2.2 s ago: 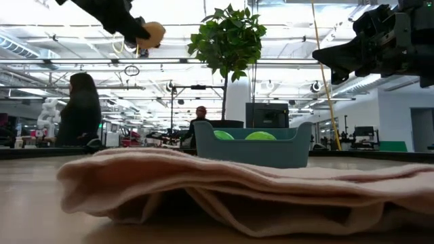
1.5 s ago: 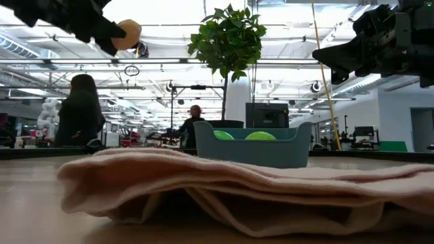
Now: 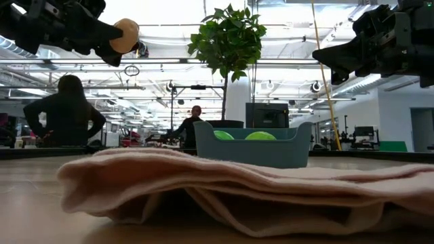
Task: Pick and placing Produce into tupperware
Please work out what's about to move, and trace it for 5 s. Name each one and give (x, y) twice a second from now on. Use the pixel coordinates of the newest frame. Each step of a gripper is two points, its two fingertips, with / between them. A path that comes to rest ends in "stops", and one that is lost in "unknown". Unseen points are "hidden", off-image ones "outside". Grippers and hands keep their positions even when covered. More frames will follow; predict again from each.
tan round produce: (124, 36) (126, 38) (142, 41) (174, 52) (195, 68) (216, 89) (231, 101) (236, 108) (240, 115) (241, 120) (241, 122)
robot's left gripper: (136, 43)/(123, 34) (138, 45)/(126, 35) (151, 47)/(142, 36) (184, 57)/(176, 46) (205, 85)/(195, 77) (221, 90)/(207, 88) (240, 121)/(224, 126) (242, 102)/(223, 104) (249, 125)/(230, 129) (249, 129)/(229, 133) (249, 129)/(229, 133)

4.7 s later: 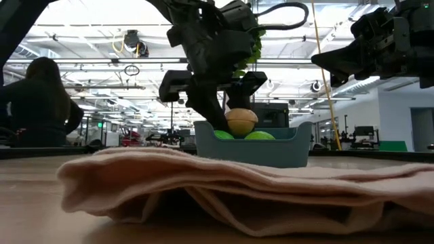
tan round produce: (241, 122) (241, 121) (241, 120) (238, 124) (236, 126) (234, 137) (234, 138) (235, 138) (236, 139) (240, 142) (244, 144)
blue plastic container: (252, 144) (252, 144) (252, 144) (252, 144) (252, 144) (244, 139) (241, 134) (241, 134) (243, 134) (246, 137) (249, 139)
green leafy vegetable: (220, 144) (220, 144) (220, 144) (220, 144) (220, 144) (215, 137) (213, 133) (213, 133) (215, 133) (219, 135) (223, 136)
bumpy lime-green produce: (260, 145) (260, 145) (260, 145) (260, 145) (260, 145) hidden hidden hidden hidden hidden (275, 138)
robot's left gripper: (248, 129)/(229, 133) (248, 129)/(229, 132) (249, 127)/(229, 131) (247, 129)/(226, 134) (244, 132)/(222, 137) (243, 155)/(222, 161) (248, 156)/(223, 164) (248, 157)/(221, 165) (248, 155)/(221, 164) (253, 149)/(225, 158) (259, 146)/(226, 157)

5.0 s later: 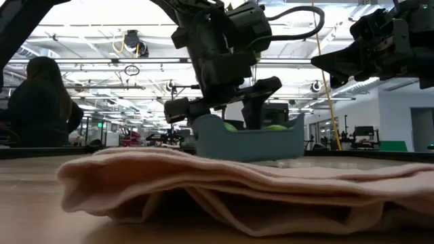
tan round produce: (244, 144) (250, 148) (259, 149) (260, 150) (263, 150) stops
blue plastic container: (249, 139) (256, 143) (267, 144) (268, 144) (271, 144) stops
green leafy vegetable: (223, 136) (229, 140) (239, 141) stops
bumpy lime-green produce: (275, 138) (284, 143) (295, 145) (296, 146) stops
robot's left gripper: (259, 146)/(226, 157) (262, 144)/(228, 157) (278, 134)/(250, 149) (274, 131)/(247, 145) (279, 119)/(253, 134) (274, 83)/(258, 96) (268, 87)/(268, 88) (269, 88)/(268, 88) (263, 46)/(263, 46) (245, 42)/(245, 42) (211, 91)/(211, 91)

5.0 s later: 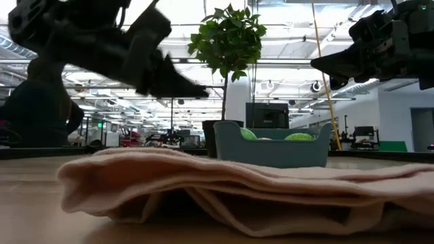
robot's left gripper: (211, 91)/(211, 91) (206, 118)/(206, 118) (205, 120)/(205, 120) (203, 128)/(203, 128) (207, 129)/(207, 129) (213, 128)/(213, 128) (213, 129)/(213, 129) (213, 130)/(213, 130) (214, 131)/(214, 131) (212, 134)/(212, 134) (205, 136)/(205, 136)
robot's right gripper: (313, 68)/(313, 68) (316, 84)/(316, 84) (331, 98)/(331, 98) (332, 119)/(332, 119) (330, 132)/(330, 132) (323, 141)/(323, 141) (316, 129)/(316, 129) stops

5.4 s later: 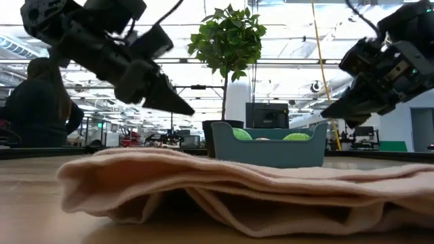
robot's left gripper: (196, 114)/(196, 114) (162, 67)/(162, 67) (142, 60)/(142, 60) (127, 56)/(127, 56) (114, 42)/(114, 42) (116, 45)/(116, 45) (104, 51)/(104, 51) (96, 50)/(96, 50) (93, 41)/(93, 41) stops
robot's right gripper: (322, 115)/(322, 115) (318, 82)/(318, 82) (313, 68)/(313, 68) (321, 58)/(321, 58) (328, 55)/(328, 55) (329, 45)/(329, 45) (331, 49)/(331, 49) (332, 50)/(332, 50) (334, 48)/(334, 48) (335, 45)/(335, 45) (334, 51)/(334, 51)

